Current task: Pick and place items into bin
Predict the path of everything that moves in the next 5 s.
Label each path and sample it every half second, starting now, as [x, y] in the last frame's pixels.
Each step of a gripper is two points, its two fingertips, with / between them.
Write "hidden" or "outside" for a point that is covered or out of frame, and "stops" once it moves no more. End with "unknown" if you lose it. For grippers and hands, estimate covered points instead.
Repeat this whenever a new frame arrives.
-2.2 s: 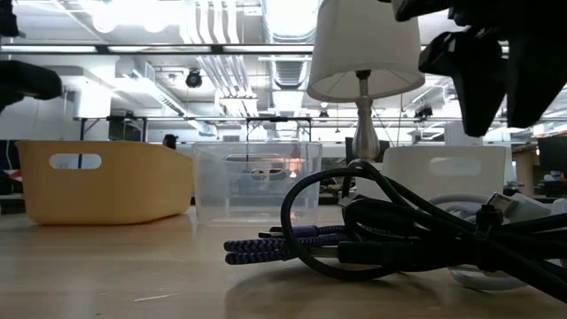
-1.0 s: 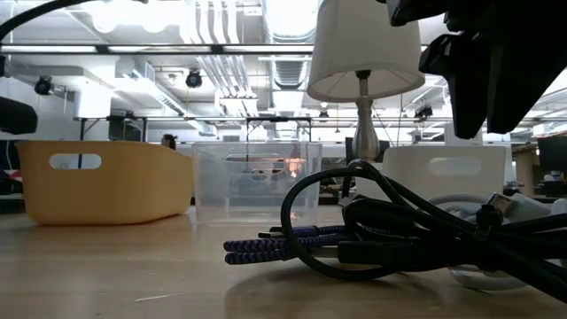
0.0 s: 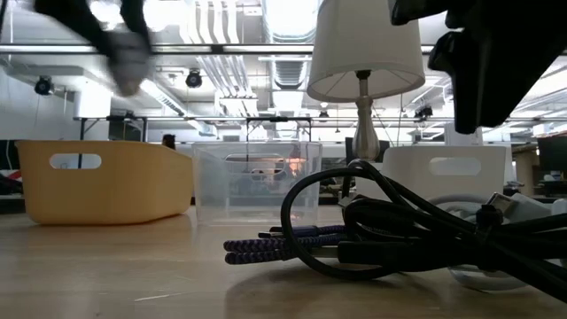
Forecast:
small white bottle: [129, 64] [263, 99] [297, 196] stops
small green container: hidden hidden hidden hidden hidden hidden hidden hidden [93, 40] [242, 97] [262, 154]
left gripper: [115, 58]/[147, 51] [268, 96]/[285, 85] [255, 142]/[272, 135] outside outside outside outside outside [60, 37]/[133, 19] [205, 60]/[222, 46] [172, 38]/[194, 34]
right gripper: [464, 133]/[490, 126] outside outside [461, 135]/[468, 139] [353, 98]/[367, 106] [411, 73]/[427, 80] [423, 80]/[439, 87] [432, 86]/[448, 93] [423, 56]/[436, 62] outside outside

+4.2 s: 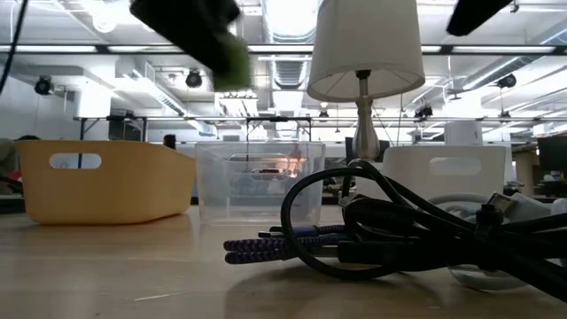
small green container: [229, 63] [250, 120] [270, 177] [278, 200] stops
light gray bundled cable: [452, 226] [452, 226] [452, 226] [452, 226] [452, 226] [455, 227] [440, 106] [402, 15] hidden hidden hidden
purple braided cable: [319, 244] [319, 244] [319, 244] [319, 244] [319, 244] [319, 244] [305, 252] [297, 257] stops
left gripper: [225, 73]/[239, 53] [192, 51]/[211, 41] [159, 30]/[183, 30] [51, 9]/[69, 10] [11, 20]/[27, 21] [20, 37]/[35, 36] [32, 34]/[46, 34] outside outside outside outside
right gripper: [449, 31]/[461, 36] outside outside [542, 189]/[565, 195] [492, 229]/[530, 235] [505, 230]/[523, 235] [462, 111]/[478, 116] outside outside outside outside

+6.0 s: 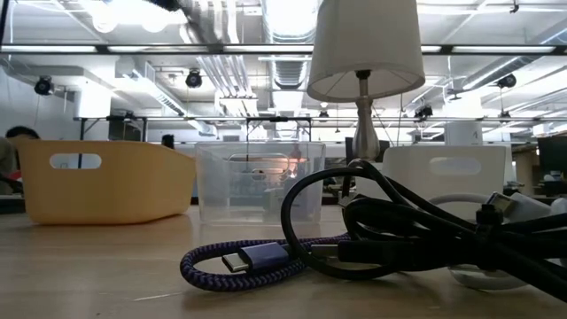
light gray bundled cable: [202, 21] [127, 124] hidden hidden hidden hidden hidden hidden hidden hidden hidden
white coiled cable: [507, 240] [507, 240] [507, 240] [507, 240] [507, 240] [501, 237] [489, 229] hidden hidden hidden hidden
left gripper: [174, 11]/[188, 8] [110, 108]/[120, 104] [74, 105]/[99, 106] outside outside outside outside outside outside outside outside
right gripper: outside [407, 22]/[415, 26] [464, 19]/[476, 22] outside outside [554, 222]/[565, 230] [562, 229]/[565, 237] outside outside [296, 5]/[304, 10] [269, 8]/[277, 13]

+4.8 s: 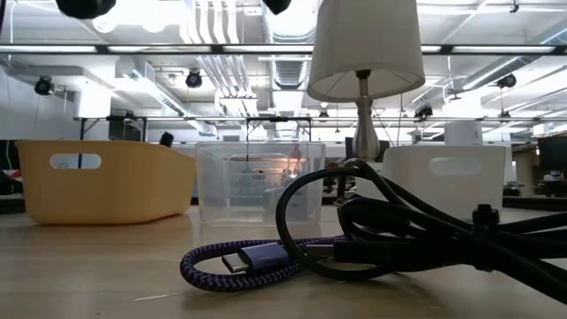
white coiled cable: hidden hidden hidden hidden hidden [136, 64] [128, 124] hidden hidden hidden hidden
left gripper: outside outside outside outside outside [140, 60]/[149, 52] [124, 120]/[138, 108] [149, 31]/[149, 10] outside outside outside
right gripper: [268, 9]/[276, 14] [271, 6]/[278, 12] [274, 4]/[280, 9] [271, 3]/[277, 8] [248, 10]/[263, 22] [251, 24]/[273, 43] [332, 44]/[342, 51] [422, 81]/[436, 84] [401, 75]/[459, 59] [377, 140]/[439, 134] [360, 209]/[413, 218]

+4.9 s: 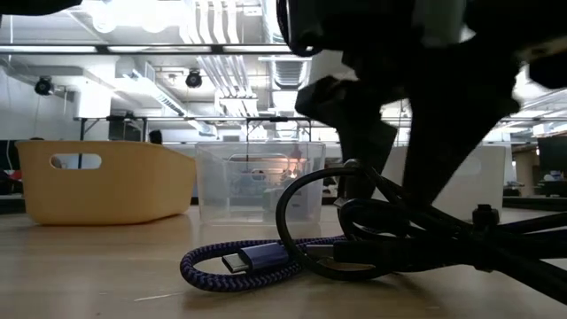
purple braided cable: [297, 257] [293, 252] [280, 238] [225, 194] [170, 150] [136, 140] hidden hidden hidden hidden hidden
black bundled USB cable: [434, 230] [434, 230] [434, 230] [434, 230] [434, 230] [434, 230] [434, 230] [434, 230] [434, 230] [438, 230] [401, 205]
left gripper: outside outside outside outside outside outside [58, 16]/[67, 14] [53, 23]/[63, 20] [43, 27]/[53, 24] [39, 31]/[48, 28] [41, 32]/[50, 29]
right gripper: [354, 206]/[412, 214] [385, 224]/[419, 231] [390, 231]/[405, 235] [294, 188]/[306, 192] [197, 146]/[206, 148] [136, 135]/[146, 136] [138, 118]/[164, 136] [301, 61]/[328, 82] [409, 153]/[477, 161] [494, 237]/[565, 244] [471, 251]/[505, 264]

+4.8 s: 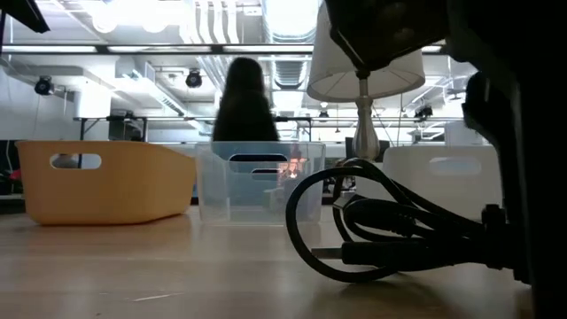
black bundled USB cable: [444, 230] [337, 167] [230, 105] [147, 68] [137, 121] [134, 128] hidden hidden hidden hidden hidden
left gripper: [41, 33]/[50, 30] [43, 31]/[51, 28] [44, 29]/[52, 26] [50, 32]/[58, 28] [52, 42]/[61, 38] [54, 50]/[63, 47] outside outside outside [147, 31]/[146, 12] [128, 40]/[128, 28]
right gripper: [524, 282]/[563, 297] [390, 206]/[418, 215] [255, 130]/[273, 133] [136, 73]/[148, 76] [123, 121]/[135, 125] [117, 105]/[138, 122] outside outside outside [348, 14]/[360, 27] [379, 0]/[380, 5]

